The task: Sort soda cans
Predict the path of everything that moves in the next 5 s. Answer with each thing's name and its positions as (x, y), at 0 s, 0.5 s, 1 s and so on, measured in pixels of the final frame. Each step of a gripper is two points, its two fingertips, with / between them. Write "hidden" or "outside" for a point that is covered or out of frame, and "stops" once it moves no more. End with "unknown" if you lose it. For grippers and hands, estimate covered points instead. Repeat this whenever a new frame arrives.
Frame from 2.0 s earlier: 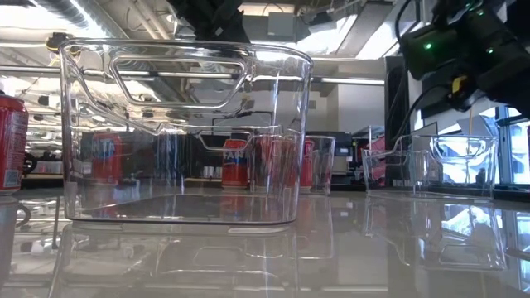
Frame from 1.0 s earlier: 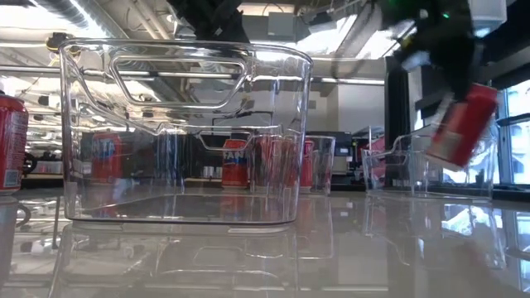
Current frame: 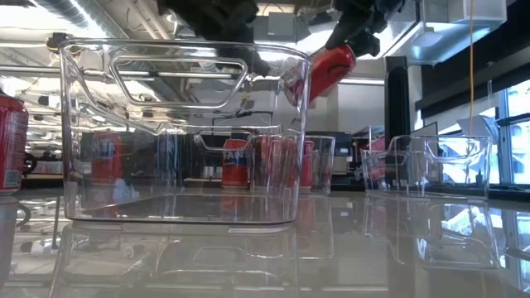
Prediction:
red soda can: (320, 76) (317, 95) (305, 129) (276, 155) (276, 155) (276, 155) (276, 155) (276, 155) (275, 155) stops
robot's left gripper: (266, 74)/(269, 71) (275, 81)/(276, 80) (272, 84)/(273, 84) (269, 88)/(270, 88) (257, 107)/(258, 106) (261, 124)/(262, 124) (268, 127)/(269, 127) (274, 121)/(275, 121) (262, 124)/(263, 124) (272, 124)/(273, 124) (269, 125)/(270, 124)
robot's right gripper: (330, 49)/(335, 64) (315, 72)/(323, 79) (305, 100)/(312, 102) (303, 105)/(309, 107) (294, 115)/(306, 117) (295, 141)/(300, 141) (290, 153)/(293, 153) (286, 155)/(288, 155) (294, 157)/(297, 158) (290, 168)/(292, 168) (289, 167)/(291, 168)

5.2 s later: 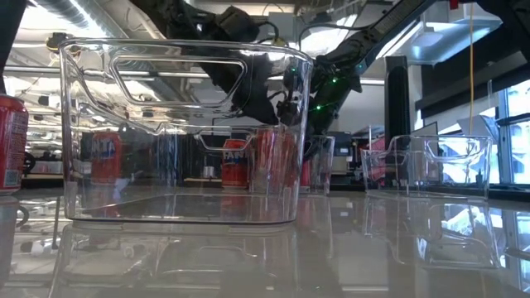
robot's left gripper: (276, 127)/(277, 126) (272, 126)/(273, 125) (250, 66)/(252, 65) (221, 61)/(222, 60) (224, 57)/(225, 56) (224, 58)/(224, 57) (223, 61)/(223, 60) (221, 69)/(222, 68) (222, 69)/(222, 68) (224, 66)/(225, 65) (226, 64)/(226, 63)
robot's right gripper: (289, 167)/(291, 168) (290, 154)/(292, 155) (328, 84)/(329, 86) (424, 42)/(423, 47) (486, 44)/(486, 55) outside outside outside outside outside outside

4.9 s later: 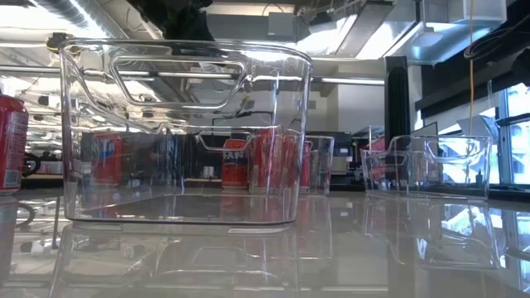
orange-red soda can: hidden (520, 109) (431, 72) (408, 96) (397, 130) (386, 162) (385, 163) (384, 165) (381, 165) stops
robot's right gripper: outside outside (419, 57)/(431, 65) (394, 95)/(408, 95) (391, 140)/(404, 139) (380, 156)/(395, 157) (379, 158)/(393, 157) (379, 158)/(395, 158) (391, 152)/(408, 150) (393, 145)/(418, 147) (374, 168)/(402, 172)

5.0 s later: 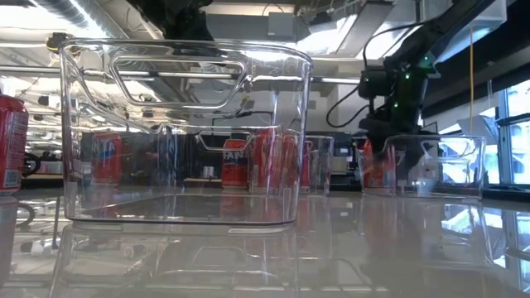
orange-red soda can: (378, 166) (369, 166) (354, 166) (340, 166) stops
orange Fanta can: (235, 165) (235, 165) (235, 165) (235, 165) (235, 165) (235, 165) (235, 165) (235, 165) (235, 165) (235, 165) (238, 143)
clear plastic bin: (422, 167) (395, 166) (385, 166) (379, 166) stops
robot's left gripper: (226, 64)/(226, 63) (226, 64)/(226, 63) (226, 64)/(226, 63) (226, 64)/(226, 63) (226, 65)/(227, 64) (223, 79)/(234, 78) (221, 102)/(234, 105) (234, 116)/(246, 116) (234, 135)/(246, 132) (232, 141)/(245, 139) (232, 156)/(244, 155)
robot's right gripper: (376, 167)/(404, 171) (355, 173)/(383, 179) (334, 168)/(360, 176) (334, 166)/(356, 172) (344, 103)/(365, 113) (350, 87)/(368, 97) (352, 89)/(371, 94) (347, 85)/(366, 90) stops

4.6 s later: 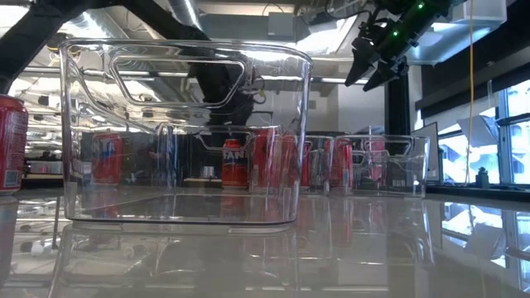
orange Fanta can: (235, 165) (238, 138) (242, 111) (245, 84) (276, 74) (303, 98) (317, 155) stops
robot's left gripper: (232, 146)/(244, 144) (233, 156)/(244, 155) (224, 137)/(235, 136) (239, 74)/(249, 67) (269, 57)/(275, 42) (306, 94)/(313, 78) (314, 147)/(320, 140) (312, 135)/(317, 127) (275, 84)/(276, 69) (234, 93)/(235, 76) (232, 97)/(234, 80)
robot's right gripper: (347, 85)/(365, 90) (347, 85)/(365, 91) (352, 91)/(371, 97) (346, 82)/(362, 97) (335, 55)/(340, 74) (365, 74)/(371, 86) (354, 81)/(360, 94) (356, 94)/(364, 107) (335, 71)/(342, 91) (308, 91)/(313, 111) (303, 131)/(311, 144)

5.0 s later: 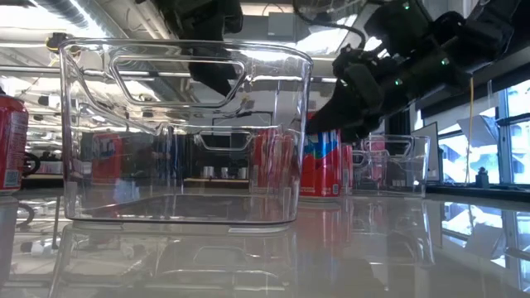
orange Fanta can: (319, 156) (342, 133) (366, 109) (375, 115) (373, 142) (373, 164) stops
robot's left gripper: (232, 97)/(234, 80) (232, 97)/(234, 79) (233, 96)/(235, 79) (236, 93)/(238, 75) (237, 91)/(237, 73) (237, 91)/(237, 73) (235, 90)/(236, 71) (180, 73)/(193, 73) (138, 99)/(156, 107) (118, 121)/(132, 132) (108, 123)/(123, 136)
robot's right gripper: (303, 131)/(311, 144) (304, 106)/(311, 119) (356, 68)/(368, 78) (361, 113)/(378, 117) (358, 142)/(377, 144) (355, 155)/(377, 155) (357, 137)/(382, 137) (367, 103)/(391, 107) (366, 103)/(388, 110) (368, 106)/(390, 111) (369, 108)/(391, 114)

